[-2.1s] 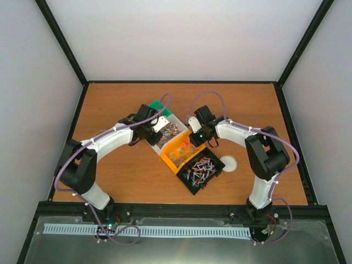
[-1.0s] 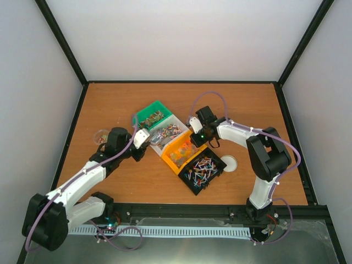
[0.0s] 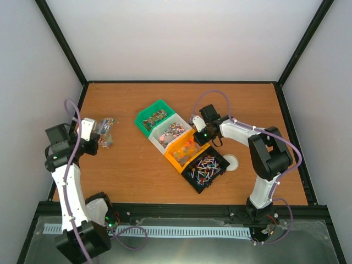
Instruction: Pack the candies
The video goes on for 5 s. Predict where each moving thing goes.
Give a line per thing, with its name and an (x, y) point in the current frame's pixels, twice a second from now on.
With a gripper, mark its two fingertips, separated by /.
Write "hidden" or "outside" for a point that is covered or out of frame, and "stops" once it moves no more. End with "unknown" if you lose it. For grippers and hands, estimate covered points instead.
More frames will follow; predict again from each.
metal scoop: (101, 130) (91, 143) (88, 145) (88, 145) (87, 145) (88, 145) (90, 145) (91, 142) (102, 136) (132, 126) (142, 118)
robot's left gripper: (97, 135)/(99, 135) (87, 146)/(88, 146) (83, 147)/(84, 148) (87, 147)/(88, 147) (83, 146)/(84, 146) (83, 146)/(84, 146) (86, 145)/(87, 145) (83, 142)/(84, 143) (90, 136)/(91, 137) (132, 124)/(133, 125) (137, 114)/(137, 115)

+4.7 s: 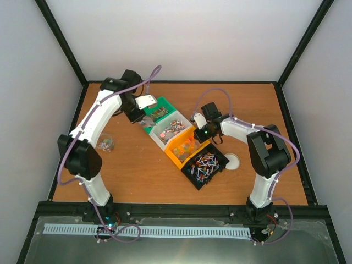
metal scoop: (145, 120) (140, 117) (140, 116) (145, 117) (149, 118) (153, 119) (154, 119) (152, 114) (140, 102) (118, 107) (96, 127)
round gold and white lid: (232, 162) (232, 161) (232, 161) (232, 161) (234, 160) (237, 158) (240, 158) stops
orange candy bin: (187, 147) (187, 147) (186, 147) (186, 147) (187, 147) (191, 146) (194, 145) stops
black candy bin: (205, 166) (205, 165) (205, 165) (206, 165) (207, 164) (211, 163) (213, 162) stops
robot's left gripper: (139, 119)/(140, 119) (138, 113)/(138, 114) (139, 114)/(140, 115) (141, 119)/(142, 120) (149, 119)/(150, 120) (152, 122)/(153, 122) (150, 120)/(151, 120) (147, 117)/(147, 117) (135, 105)/(136, 106) (111, 109)/(112, 109) (87, 133)/(88, 133)

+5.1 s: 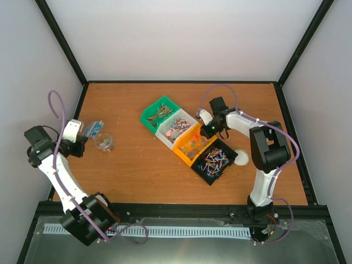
metal scoop: (90, 134) (96, 146) (92, 147) (92, 147) (94, 145) (120, 131) (144, 121) (150, 118) (156, 117) (158, 119) (160, 118)
robot's left gripper: (85, 138)/(86, 138) (89, 149)/(90, 150) (84, 149)/(85, 150) (85, 149)/(85, 150) (85, 148)/(85, 149) (117, 127)/(118, 128) (143, 119)/(144, 119) (150, 117)/(151, 118) (160, 115)/(161, 116) (160, 122)/(160, 122) (156, 122)/(157, 122)

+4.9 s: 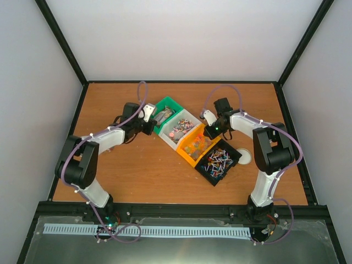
metal scoop: (160, 118) (158, 118) (155, 116) (139, 117) (111, 127) (95, 143) (93, 146) stops
robot's left gripper: (156, 122)/(157, 122) (154, 123)/(154, 123) (148, 117)/(148, 118) (138, 121)/(139, 121) (102, 130)/(103, 130) (89, 147)/(90, 148) (88, 153)/(89, 153) (87, 151)/(88, 151) (83, 148)/(84, 149) stops
robot's right gripper: (205, 135)/(206, 134) (205, 135)/(206, 134) (205, 135)/(206, 134) (205, 135)/(206, 134) (205, 134)/(206, 134) (204, 134)/(206, 133) (204, 134)/(208, 132) (202, 136)/(210, 131) (201, 138)/(213, 130) stops

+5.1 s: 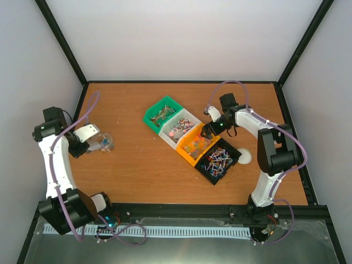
metal scoop: (91, 147) (91, 112) (119, 110) hidden (133, 120) stops
clear round jar: (105, 142) (105, 142) (105, 142) (105, 142) (105, 142) (105, 142) (105, 142) (107, 143) (125, 151) (146, 160) (162, 166)
robot's left gripper: (84, 147)/(85, 147) (87, 114)/(88, 115) (115, 111)/(117, 111) (126, 115)/(127, 115) (127, 124)/(131, 123) (112, 118)/(130, 119) (88, 129)/(99, 129) (98, 137)/(104, 137) (115, 144)/(118, 145) (140, 155)/(142, 156) (159, 159)/(162, 161)
robot's right gripper: (202, 135)/(214, 127) (205, 130)/(218, 122) (213, 123)/(228, 116) (231, 128)/(246, 121) (238, 131)/(254, 126) (239, 134)/(254, 129) (238, 134)/(253, 130) (238, 134)/(253, 130) (238, 135)/(253, 130) (242, 143)/(254, 137) (248, 150)/(257, 146)

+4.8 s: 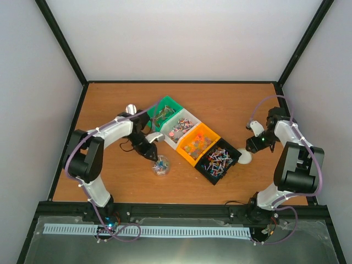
round gold and white lid: (244, 156) (244, 155) (245, 153) (253, 128) (217, 124) (189, 139) (184, 146) (182, 148) (177, 142) stops
robot's left gripper: (155, 159)/(157, 161) (159, 152)/(165, 157) (151, 135)/(160, 143) (144, 116)/(157, 129) (158, 116)/(162, 138) (176, 133)/(173, 147) (179, 140)/(176, 147) (177, 145)/(176, 147) (169, 141)/(170, 143) (171, 138)/(171, 139) (168, 139)/(169, 140)
robot's right gripper: (247, 150)/(257, 145) (249, 151)/(255, 149) (251, 150)/(252, 149) (263, 127)/(263, 127) (224, 114)/(224, 114) (189, 137)/(189, 137) (183, 142)/(183, 142) (190, 137)/(193, 134) (194, 139)/(195, 130) (184, 144)/(184, 139) (183, 142)/(183, 139)

